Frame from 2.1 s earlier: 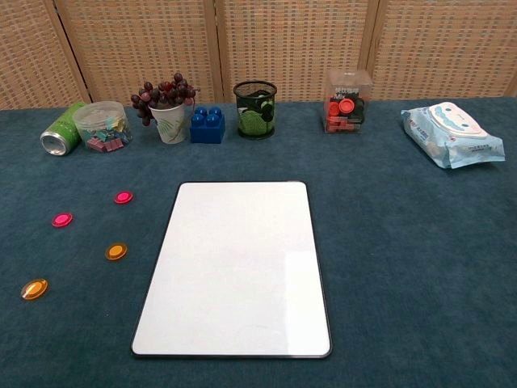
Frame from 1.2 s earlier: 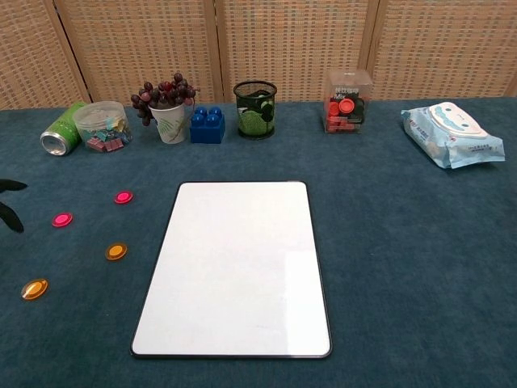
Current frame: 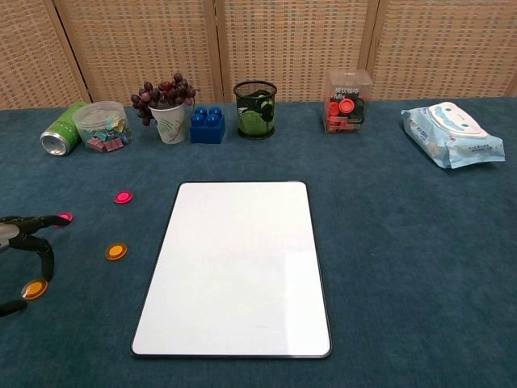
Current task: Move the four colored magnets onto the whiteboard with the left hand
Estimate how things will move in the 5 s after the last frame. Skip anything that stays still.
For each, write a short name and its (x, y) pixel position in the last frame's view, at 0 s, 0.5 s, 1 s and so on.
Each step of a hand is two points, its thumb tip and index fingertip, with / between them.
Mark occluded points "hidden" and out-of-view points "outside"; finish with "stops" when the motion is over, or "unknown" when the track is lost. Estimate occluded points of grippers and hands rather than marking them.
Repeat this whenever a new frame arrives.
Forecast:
orange round magnet: (35, 289) (36, 280) (84, 251) (159, 241) (176, 255) (177, 265) stops
orange round magnet: (116, 251) (116, 251) (116, 251) (116, 251) (116, 251) (116, 251) (116, 251) (116, 252) (120, 244) (149, 237) (205, 251)
left robot hand: (26, 304)/(48, 279) (29, 293)/(46, 270) (78, 264)/(95, 242) (153, 254)/(169, 234) (168, 263)/(186, 236) (141, 257)/(180, 206) (103, 250)/(130, 220) (102, 261)/(124, 236) (114, 254)/(126, 236) (143, 248)/(155, 229) (199, 262)/(210, 243)

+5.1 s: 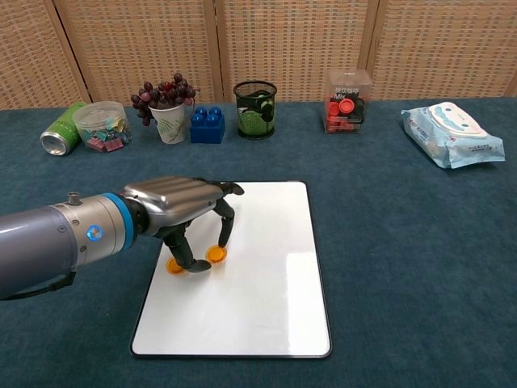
orange round magnet: (217, 254) (221, 264) (225, 267) stops
pink round magnet: hidden (124, 197) (124, 197) (124, 197) (124, 197) (124, 197) (124, 197) (124, 199) (147, 193) (172, 203) (186, 218)
left robot hand: (210, 265)/(221, 246) (214, 275)/(226, 253) (197, 246)/(220, 209) (141, 191)/(159, 160) (119, 192)/(133, 169) (117, 201)/(130, 179) (118, 208)/(130, 186) (121, 208)/(128, 192) (143, 202)/(152, 186) (169, 212)/(179, 196) (181, 228)/(198, 201)

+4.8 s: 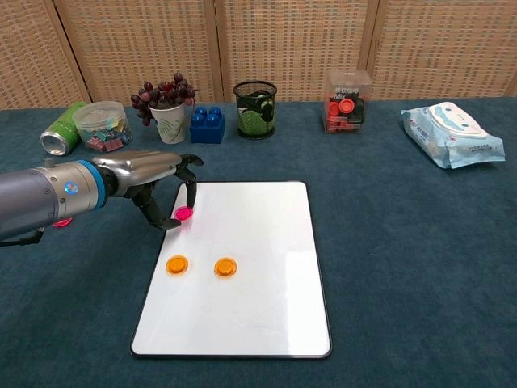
pink round magnet: (183, 213) (191, 225) stops
pink round magnet: (62, 219) hidden (62, 219) (62, 219) (62, 219) (63, 219) (64, 219) (63, 220) (69, 200) (170, 183) (213, 207)
left robot hand: (180, 223)/(190, 207) (183, 234)/(209, 193) (122, 215)/(147, 179) (54, 224)/(75, 196) (44, 228)/(63, 205) (55, 230)/(70, 208) (59, 228)/(70, 211) (57, 230)/(68, 213) (64, 209)/(74, 193) (162, 191)/(175, 176) (207, 215)/(218, 200)

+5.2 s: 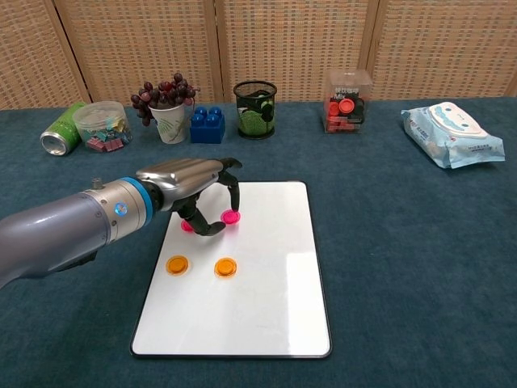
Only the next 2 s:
pink round magnet: (230, 217) (234, 225) (238, 227) stops
left robot hand: (225, 225)/(235, 210) (229, 232)/(239, 217) (232, 233)/(243, 215) (219, 225)/(240, 180) (200, 213)/(231, 130)

